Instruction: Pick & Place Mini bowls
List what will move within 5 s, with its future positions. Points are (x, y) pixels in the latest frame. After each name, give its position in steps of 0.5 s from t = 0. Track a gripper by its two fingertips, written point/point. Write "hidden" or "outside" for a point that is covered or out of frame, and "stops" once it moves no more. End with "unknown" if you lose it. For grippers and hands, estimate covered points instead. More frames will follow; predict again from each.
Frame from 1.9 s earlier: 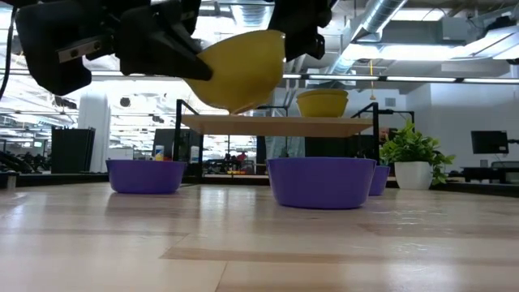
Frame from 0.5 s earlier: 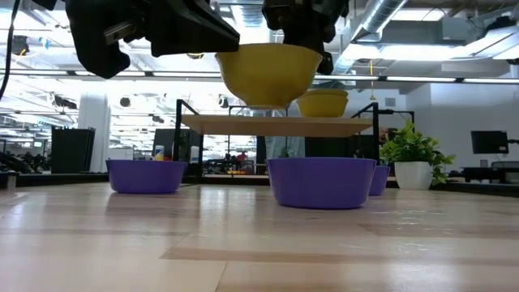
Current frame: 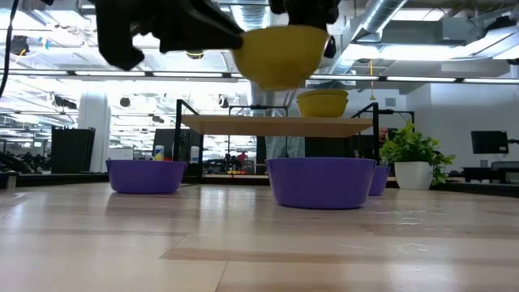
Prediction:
yellow bowl: (280, 57) (293, 63) (306, 70) (317, 77) (320, 87) (321, 92) (322, 93) (323, 97) stops
robot's left gripper: (245, 35)/(241, 40) outside (190, 10)/(186, 9) stops
robot's right gripper: (284, 60)/(284, 60) (309, 24)/(309, 24) (331, 41)/(331, 41) (331, 79)/(331, 79) (335, 87)/(335, 87) (336, 91)/(336, 91) (337, 91)/(337, 91) (335, 89)/(339, 92) (336, 86)/(341, 88) (362, 72)/(367, 68) (355, 81)/(359, 77)

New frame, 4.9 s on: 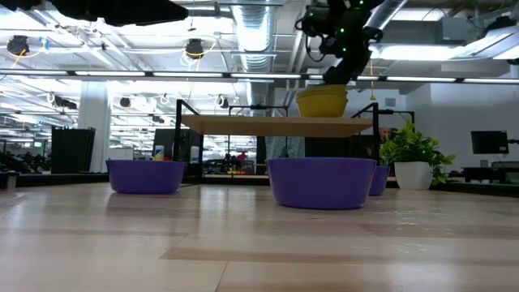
purple bowl: (146, 176) (146, 176) (146, 176) (146, 176) (146, 176) (146, 176) (145, 176) (143, 176) (144, 176) (145, 176) (135, 176)
robot's left gripper: (190, 11)/(187, 11) (190, 12)/(187, 11) (189, 54)/(187, 56) (153, 100)/(151, 99) (140, 149)/(139, 147) (128, 161)/(119, 159) (121, 184)/(112, 186) (121, 183)/(112, 185) (132, 162)/(124, 162) (128, 171)/(120, 172) (121, 171)/(120, 171)
robot's right gripper: (356, 79)/(359, 75) (356, 80)/(359, 75) (367, 52)/(372, 48) (364, 52)/(367, 50) (388, 21)/(385, 23) (374, 8)/(371, 10) stops

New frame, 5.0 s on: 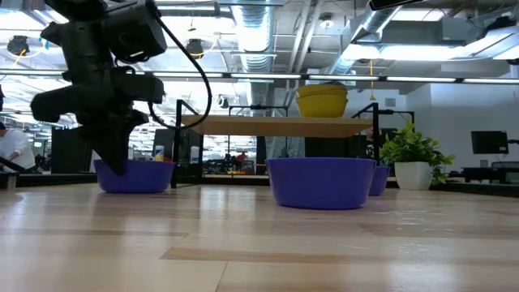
purple bowl: (135, 176) (151, 146) (170, 115) (208, 83) (231, 67) (231, 83) (230, 108) stops
robot's left gripper: (121, 171)/(120, 171) (109, 158)/(109, 158) (143, 99)/(143, 99) (163, 73)/(163, 73) (221, 56)/(221, 56) (230, 82)/(230, 82) (229, 101)/(229, 100) (229, 93)/(228, 92) (220, 54)/(218, 48) (197, 54)/(187, 43) (192, 73)/(181, 64)
robot's right gripper: (372, 5)/(370, 7) (372, 5)/(370, 7) (372, 5)/(370, 7) (370, 0)/(368, 3) (360, 7)/(359, 10) (340, 26)/(341, 27) (334, 35)/(336, 36) (334, 35)/(336, 36) (334, 35)/(336, 36) (342, 46)/(342, 49) (351, 95)/(348, 98)

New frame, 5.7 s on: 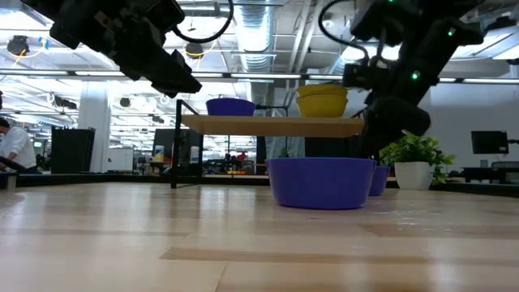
purple bowl: (359, 180) (362, 180) (370, 174) (353, 125) (318, 82) (313, 101) (317, 126) (316, 123) (301, 93) (286, 64) (280, 44)
robot's left gripper: (200, 87)/(190, 79) (200, 86)/(191, 78) (200, 86)/(191, 78) (206, 85)/(200, 79) (196, 78)/(189, 72) (199, 82)/(191, 78) (201, 85)/(192, 81) (204, 82)/(195, 77) (202, 64)/(191, 60) (202, 37)/(189, 38) (229, 37)/(213, 50)
robot's right gripper: (355, 161)/(355, 158) (362, 185)/(361, 181) (363, 181)/(363, 181) (351, 131)/(351, 131) (326, 74)/(326, 74) (314, 106)/(314, 106) (333, 127)/(333, 127) (330, 127)/(330, 127) (318, 98)/(318, 98) (300, 41)/(300, 41) (300, 19)/(300, 19)

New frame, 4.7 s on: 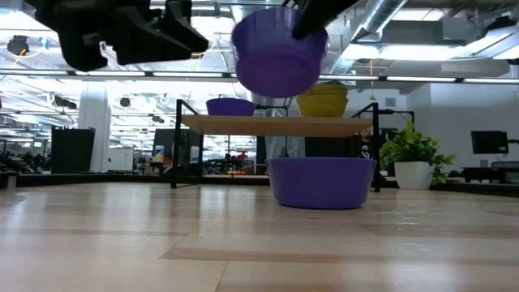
purple bowl: (280, 52) (280, 39) (281, 42) (283, 40) (278, 30) (264, 31) (241, 32) (230, 32) (231, 78) (232, 93) (232, 96)
robot's left gripper: (208, 44)/(190, 50) (235, 36)/(221, 51) (239, 17)/(222, 27) (244, 22)/(236, 26) (234, 15)/(233, 15) (241, 20)/(241, 20) (236, 21)/(236, 21) (236, 18)/(236, 18) (237, 69)/(237, 69) (241, 84)/(241, 84) (240, 83)/(241, 83)
robot's right gripper: (297, 38)/(297, 38) (305, 14)/(304, 14) (304, 15)/(304, 15) (307, 13)/(307, 13) (298, 7)/(293, 10) outside outside outside (313, 3)/(312, 13) stops

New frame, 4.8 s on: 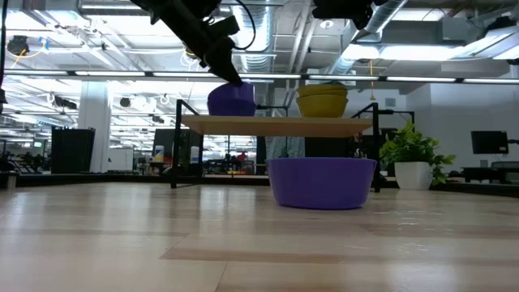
robot's left gripper: (241, 83)/(241, 83) (240, 83)/(242, 84) (239, 89)/(239, 90) (239, 88)/(239, 89) (239, 88)/(239, 89) (230, 55)/(231, 55) (196, 61)/(192, 56) (196, 89)/(191, 86) (203, 90)/(198, 87) stops
robot's right gripper: (313, 5)/(312, 15) (314, 6)/(313, 16) (314, 6)/(313, 16) (314, 6)/(313, 16) (314, 6)/(313, 16) (319, 8)/(316, 18) (357, 13)/(350, 24) (328, 98)/(330, 102) (330, 152)/(331, 151) (334, 157)/(334, 159) (333, 159)/(333, 161)

